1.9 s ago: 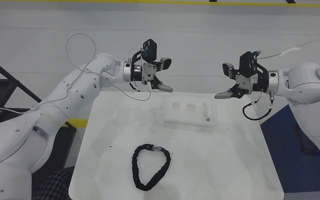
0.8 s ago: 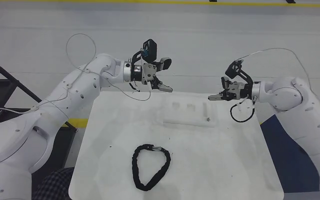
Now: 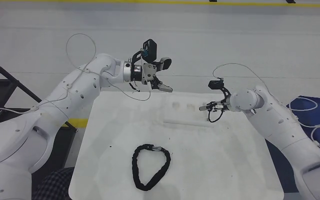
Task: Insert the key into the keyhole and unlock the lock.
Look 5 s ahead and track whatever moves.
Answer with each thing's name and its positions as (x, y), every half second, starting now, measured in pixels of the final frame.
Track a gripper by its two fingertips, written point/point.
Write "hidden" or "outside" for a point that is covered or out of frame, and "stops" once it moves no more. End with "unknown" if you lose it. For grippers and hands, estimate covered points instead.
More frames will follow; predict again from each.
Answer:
small silver key: (209, 119) (209, 119) (209, 119) (209, 119) (209, 119) (209, 119) (209, 119) (207, 118) (206, 114) (206, 110) (214, 107)
robot's right gripper: (198, 109)/(218, 107) (196, 110)/(217, 108) (196, 115)/(217, 111) (196, 121)/(218, 118) (201, 120)/(213, 119) (203, 119)/(210, 119) (205, 119)/(208, 119) (207, 118)/(207, 118) (206, 113)/(206, 113) (207, 109)/(208, 109) (217, 106)/(217, 106)

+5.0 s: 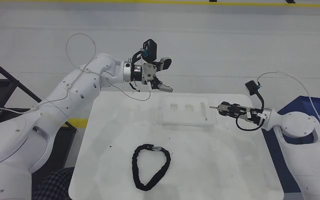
robot's left gripper: (170, 62)/(172, 92) (170, 62)/(172, 92) (173, 79)/(172, 109) (173, 108)/(170, 136) (169, 122)/(166, 148) (168, 123)/(166, 148) (167, 123)/(163, 151) (154, 129)/(147, 157) (158, 131)/(150, 159) (158, 131)/(151, 159) (155, 133)/(148, 161)

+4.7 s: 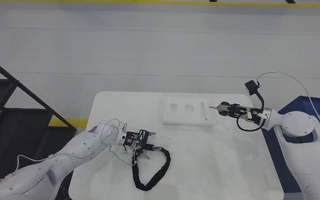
small silver key: (214, 107) (214, 107) (214, 107) (214, 107) (212, 113) (210, 121) (209, 126) (210, 127) (212, 129) (209, 125) (206, 126)
black sleeved chain lock: (151, 166) (151, 166) (151, 166) (152, 165) (157, 161) (169, 149) (181, 138) (180, 141) (187, 138) (190, 136) (190, 135)
robot's left gripper: (155, 132)/(149, 160) (155, 134)/(149, 162) (158, 142)/(156, 156) (159, 144)/(159, 145) (166, 142)/(166, 143) (179, 136)/(179, 137) (186, 127)/(186, 129) (186, 128)/(186, 129) (195, 128)/(195, 129) (200, 125)/(200, 127) (200, 124)/(200, 125)
robot's right gripper: (217, 106)/(217, 107) (217, 106)/(217, 107) (217, 106)/(217, 107) (217, 106)/(217, 107) (216, 109)/(216, 109) (210, 126)/(210, 126) (211, 125)/(212, 124) (212, 125)/(212, 125) (214, 127)/(215, 126) (209, 124)/(210, 124) (206, 126)/(207, 125)

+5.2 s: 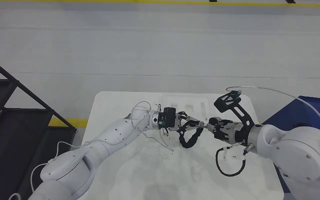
small silver key: (206, 126) (206, 126) (207, 126) (207, 126) (206, 126) (206, 126) (204, 122) (201, 120) (201, 123) (201, 125) (200, 126)
black sleeved chain lock: (190, 135) (191, 135) (191, 135) (191, 135) (193, 135) (194, 136) (192, 134) (185, 133) (182, 136) (182, 138) (182, 139)
robot's left gripper: (200, 123)/(200, 124) (200, 124)/(200, 125) (201, 125)/(201, 126) (201, 125)/(201, 126) (203, 125)/(203, 126) (205, 127)/(205, 128) (201, 123)/(201, 124) (193, 119)/(193, 120) (193, 124)/(193, 125) (194, 127)/(193, 128) (193, 128)/(193, 129)
robot's right gripper: (206, 125)/(207, 125) (207, 125)/(207, 125) (207, 126)/(208, 126) (208, 125)/(209, 125) (207, 125)/(207, 125) (205, 126)/(205, 126) (194, 128)/(214, 112) (196, 149)/(214, 119) (195, 154)/(210, 120) (196, 148)/(204, 110) (199, 130)/(201, 123)

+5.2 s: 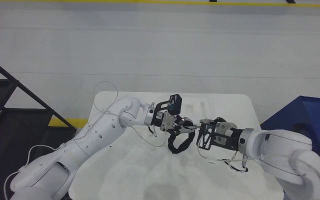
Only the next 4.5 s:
small silver key: (200, 126) (200, 126) (200, 127) (197, 127) (190, 131) (184, 144) stops
robot's left gripper: (193, 128)/(193, 129) (193, 129)/(193, 130) (194, 128)/(194, 129) (191, 128)/(191, 129) (180, 131)/(180, 131) (177, 136)/(177, 145) (181, 108)/(180, 135) (174, 74)/(174, 105) (171, 54)/(173, 87) (171, 54)/(173, 87)
robot's right gripper: (199, 132)/(201, 121) (199, 127)/(200, 126) (200, 126)/(200, 125) (196, 133)/(206, 115) (199, 138)/(217, 106) (199, 139)/(215, 107) (198, 134)/(209, 103) (208, 110)/(215, 79) (212, 93)/(217, 64) (212, 93)/(218, 64)

